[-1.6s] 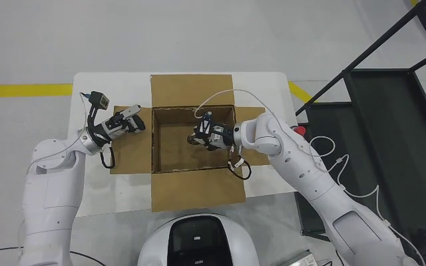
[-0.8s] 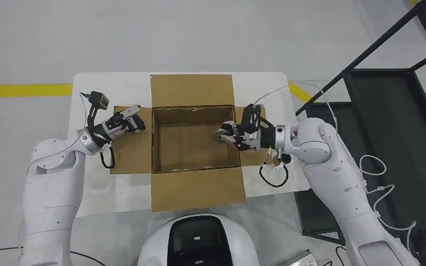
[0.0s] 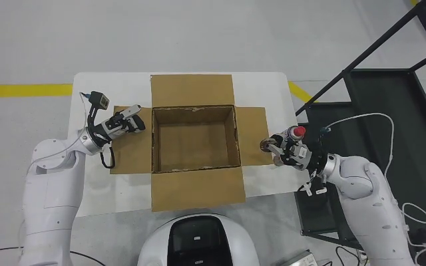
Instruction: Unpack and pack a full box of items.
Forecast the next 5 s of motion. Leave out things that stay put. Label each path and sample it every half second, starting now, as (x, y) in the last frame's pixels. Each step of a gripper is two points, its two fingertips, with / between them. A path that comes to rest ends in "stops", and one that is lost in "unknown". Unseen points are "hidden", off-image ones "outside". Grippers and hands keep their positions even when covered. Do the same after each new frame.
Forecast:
round metal flange: (268, 145) (274, 160) (281, 175) (278, 179) (273, 180) (272, 175) (276, 175) stops
robot's right gripper: (266, 146)/(267, 144) (273, 151)/(274, 149) (280, 178)/(281, 177) (279, 179)/(280, 177) (270, 180)/(271, 179) (267, 176)/(274, 173) (276, 179)/(294, 171) (268, 183)/(293, 169) (261, 182)/(286, 168) (262, 181)/(281, 171) (268, 176)/(275, 171)

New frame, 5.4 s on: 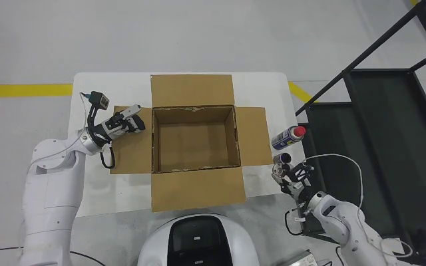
round metal flange: (278, 170) (272, 153) (238, 147) (227, 145) (220, 145) (213, 145) (207, 146) stops
robot's right gripper: (270, 174)/(278, 168) (267, 157)/(275, 149) (227, 156)/(233, 145) (222, 154)/(229, 143) (209, 148)/(214, 137) (197, 144)/(202, 134) (201, 144)/(205, 135) (194, 152)/(208, 130) (200, 163)/(220, 128) (240, 170)/(264, 137) (240, 169)/(264, 137)

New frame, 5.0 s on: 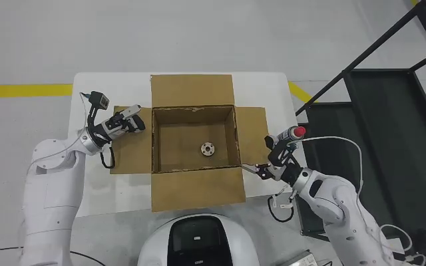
dark metal cylinder: hidden (282, 159) (282, 159) (282, 159) (283, 156) (284, 152) (274, 148) (240, 140) (234, 138) (205, 134) (193, 136)
robot's left gripper: (146, 119)/(138, 107) (146, 119)/(138, 107) (146, 119)/(138, 107) (146, 119)/(138, 107) (146, 119)/(138, 107) (146, 119)/(138, 107) (146, 119)/(138, 107) (146, 119)/(138, 107) (142, 117)/(134, 103) (105, 116)/(89, 98) (101, 118)/(86, 98)
robot's right gripper: (240, 169)/(264, 137) (270, 174)/(294, 150) (267, 170)/(292, 154) (269, 167)/(294, 154) (273, 162)/(279, 158) (280, 165)/(286, 158) (268, 156)/(274, 146) (227, 147)/(232, 136) (228, 147)/(233, 136) (203, 141)/(207, 130) (181, 149)/(183, 138)

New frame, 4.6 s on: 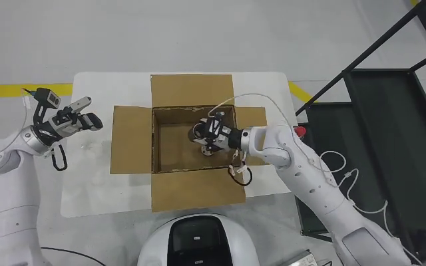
dark metal cylinder: (198, 132) (192, 136) (188, 140) stops
robot's right gripper: (193, 141)/(197, 130) (181, 148)/(183, 138) (181, 146)/(184, 137) (179, 151)/(186, 125) (196, 153)/(207, 111) (230, 151)/(251, 116) (232, 148)/(254, 112) (284, 139)/(310, 117) (286, 137)/(313, 116) (291, 144)/(317, 130) (282, 148)/(306, 135)

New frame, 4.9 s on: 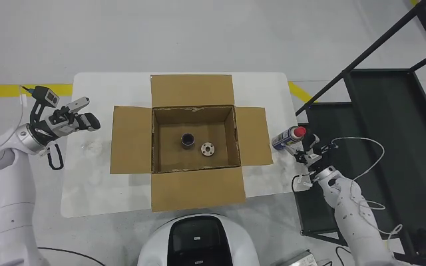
blue spray can with red cap: (288, 137) (294, 133) (300, 128) (292, 122) (276, 121) (253, 132) (232, 138) (217, 140) (207, 144) (201, 150) (195, 160)
robot's right gripper: (283, 148)/(308, 135) (274, 145)/(297, 132) (282, 133)/(293, 128) (299, 118)/(311, 107) (258, 132)/(268, 115) (249, 143)/(256, 123) (213, 154)/(214, 133) (212, 152)/(214, 132) (205, 159)/(204, 140) (203, 164)/(201, 147) (201, 172)/(194, 136)

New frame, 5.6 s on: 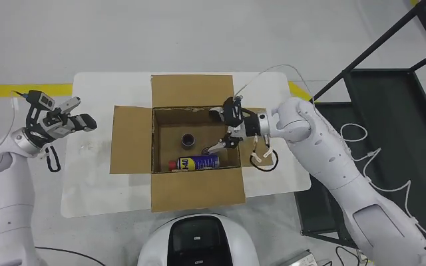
dark metal cylinder: (188, 140) (188, 140) (188, 140) (188, 140) (183, 141) (180, 142) stops
cardboard box: (194, 140) (194, 140) (195, 140) (196, 140) (190, 141) (185, 142) stops
robot's left gripper: (97, 118)/(76, 98) (108, 125)/(97, 104) (124, 120)/(107, 97) (141, 112)/(122, 91) (166, 122)/(159, 104) (166, 123)/(163, 105) (151, 118)/(147, 100) (136, 101)/(126, 82) (124, 93)/(121, 76) (126, 95)/(126, 78) (129, 95)/(136, 81)
robot's right gripper: (210, 155)/(209, 114) (238, 148)/(240, 113) (240, 140)/(246, 111) (273, 127)/(282, 117) (263, 140)/(261, 135) (238, 144)/(227, 132) (210, 162)/(212, 140) (224, 152)/(225, 129) (243, 162)/(245, 147) (242, 163)/(244, 150) (242, 177)/(244, 178)

